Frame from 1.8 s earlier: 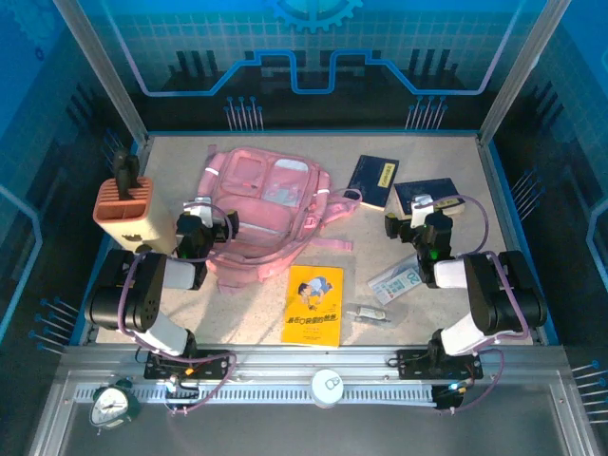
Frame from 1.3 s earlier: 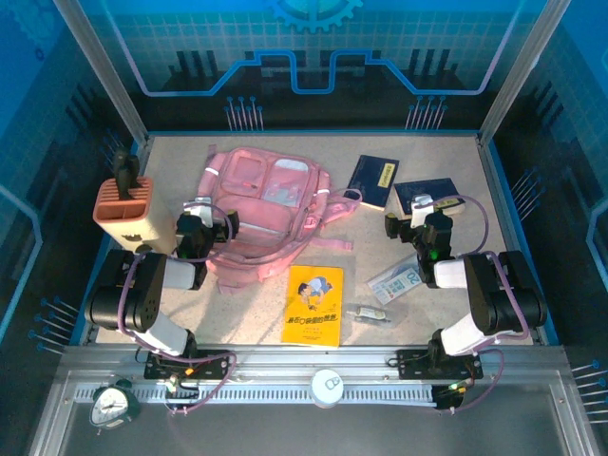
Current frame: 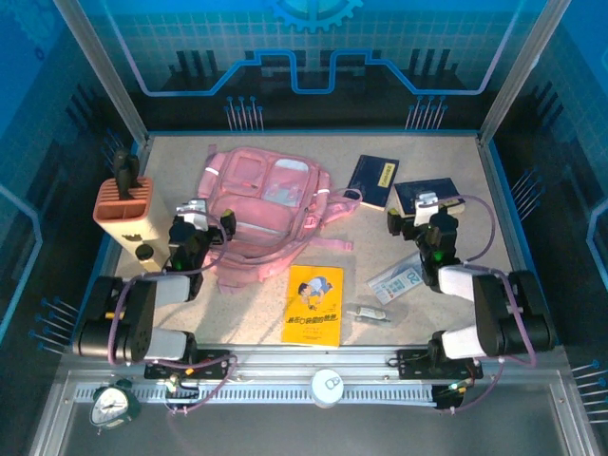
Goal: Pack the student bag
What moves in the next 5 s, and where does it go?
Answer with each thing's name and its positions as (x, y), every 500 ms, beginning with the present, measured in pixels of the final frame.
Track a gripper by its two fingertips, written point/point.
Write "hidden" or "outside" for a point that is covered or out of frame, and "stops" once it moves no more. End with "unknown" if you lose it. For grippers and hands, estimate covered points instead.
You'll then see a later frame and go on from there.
pink backpack: (263, 212) (263, 212) (263, 212) (263, 212) (263, 212) (262, 211) (266, 206) (293, 196) stops
robot's left gripper: (194, 211)/(227, 211) (180, 203)/(213, 196) (203, 242)/(227, 224) (250, 279)/(276, 264) (267, 277)/(291, 265) (266, 277)/(289, 267) (253, 266)/(272, 257) (238, 247)/(258, 238) (258, 249)/(279, 243) (285, 261)/(304, 264) (303, 252)/(322, 258)
robot's right gripper: (395, 210)/(427, 205) (424, 199)/(454, 212) (374, 219)/(401, 227) (336, 248)/(363, 251) (310, 216)/(333, 221) (312, 201)/(320, 203) (320, 194)/(321, 194) (330, 233)/(331, 234) (325, 240)/(338, 248) (330, 233)/(332, 235) (330, 221)/(330, 221)

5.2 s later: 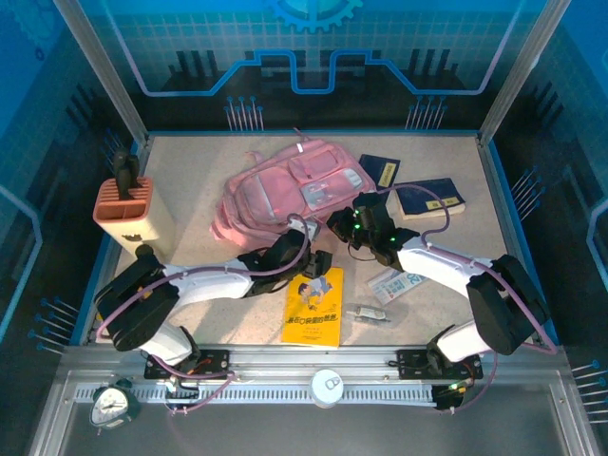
pink backpack: (292, 196) (293, 193) (294, 191) (297, 190) (290, 187) (273, 194) (262, 199) (262, 199) (263, 199) (264, 202) (264, 204)
robot's left gripper: (309, 249)/(327, 255) (309, 235)/(325, 237) (317, 228)/(318, 228) (309, 229)/(309, 229) (280, 234)/(281, 234) (284, 243)/(285, 243) (288, 247)/(289, 247) (290, 246)/(291, 246) (283, 245)/(284, 245) (271, 256)/(272, 256) (281, 254)/(281, 254)
robot's right gripper: (330, 220)/(330, 221) (330, 218)/(331, 218) (330, 216)/(331, 217) (331, 214)/(332, 214) (330, 203)/(331, 203) (311, 186)/(319, 191) (307, 214)/(321, 225) (298, 222)/(304, 229) (300, 211)/(301, 211) (308, 197)/(315, 202) (307, 213)/(323, 224)

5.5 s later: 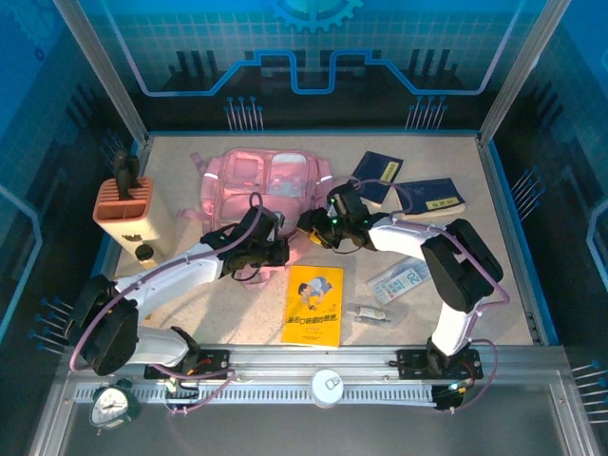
robot's left gripper: (285, 253)/(286, 253) (276, 248)/(276, 248) (269, 252)/(269, 252) (278, 253)/(278, 253) (279, 253)/(280, 253) (282, 251)/(282, 251) (270, 248)/(271, 248) (267, 251)/(267, 250) (273, 247)/(274, 247) stops
robot's right gripper: (298, 227)/(309, 236) (301, 215)/(302, 215) (314, 194)/(318, 196) (312, 206)/(330, 215) (294, 226)/(314, 236) (301, 233)/(308, 235) (314, 214)/(315, 214) (320, 199)/(334, 204) (295, 229)/(318, 238) (294, 229)/(311, 237) (293, 230)/(313, 240)

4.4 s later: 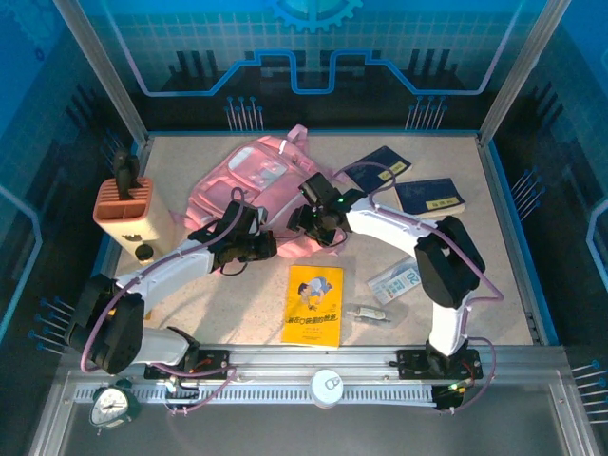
robot's left gripper: (274, 248)/(275, 248) (274, 249)/(274, 249) (276, 246)/(277, 245) (276, 249)/(276, 249) (258, 245)/(259, 245) (242, 234)/(243, 233) (223, 213)/(227, 212) (224, 209)/(235, 204) (261, 272)/(274, 269) (275, 311)/(289, 309) (282, 315)/(295, 312)
robot's right gripper: (294, 229)/(312, 238) (293, 230)/(313, 239) (286, 235)/(308, 247) (287, 242)/(297, 247) (299, 238)/(299, 239) (296, 237)/(297, 238) (252, 239)/(263, 242) (259, 242)/(287, 237) (320, 278)/(348, 271) (324, 318)/(342, 315) (324, 317)/(345, 314)

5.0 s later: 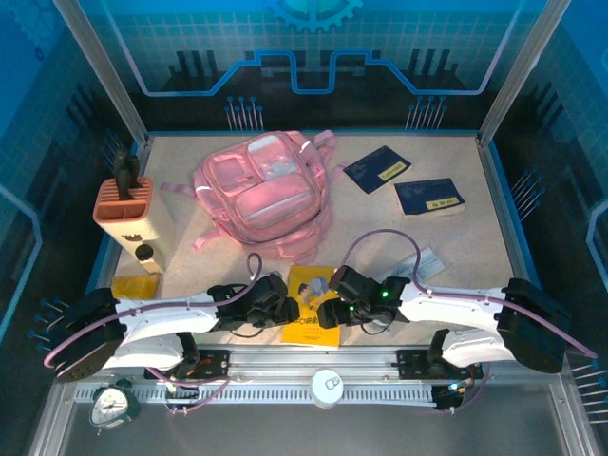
yellow book: (313, 305) (314, 305) (317, 305) (318, 305) (319, 302) (322, 296) (324, 290) (322, 262) (320, 234) (318, 215) (316, 209)
robot's left gripper: (282, 315)/(295, 312) (286, 316)/(297, 313) (288, 317)/(297, 315) (289, 317)/(297, 316) (291, 316)/(298, 315) (291, 316)/(297, 315) (281, 299)/(298, 294) (274, 260)/(292, 252) (290, 232)/(301, 225) (299, 223)/(301, 221) (298, 219)/(299, 217)
robot's right gripper: (324, 318)/(345, 314) (329, 315)/(353, 312) (325, 319)/(348, 316) (325, 318)/(344, 316) (331, 315)/(344, 315) (338, 313)/(339, 313) (341, 300)/(342, 300) (346, 265)/(346, 265) (340, 237)/(340, 237) (341, 230)/(341, 230) (336, 228)/(351, 238)

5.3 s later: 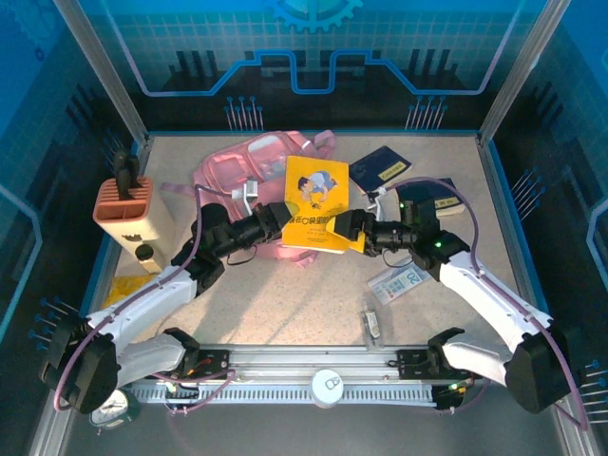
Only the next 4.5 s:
pink backpack: (266, 195) (266, 195) (266, 195) (266, 195) (266, 195) (265, 194) (270, 203) (275, 217) stops
yellow book: (315, 205) (330, 210) (345, 215) (359, 220) (367, 231) (364, 233) (364, 235) (355, 238) (319, 229) (290, 216)
robot's left gripper: (297, 210)/(298, 208) (294, 214)/(296, 213) (292, 218)/(298, 215) (278, 210)/(296, 214) (282, 200)/(301, 212) (295, 204)/(298, 206) (302, 209)/(302, 209) (295, 200)/(295, 201) (289, 187)/(289, 187) (287, 185)/(287, 185)
robot's right gripper: (329, 227)/(342, 240) (331, 226)/(334, 231) (337, 233)/(338, 234) (372, 243)/(373, 243) (377, 251)/(379, 251) (375, 250)/(376, 251) (377, 254)/(378, 255) (374, 258)/(375, 259) (329, 251)/(330, 252) (299, 227)/(300, 227)

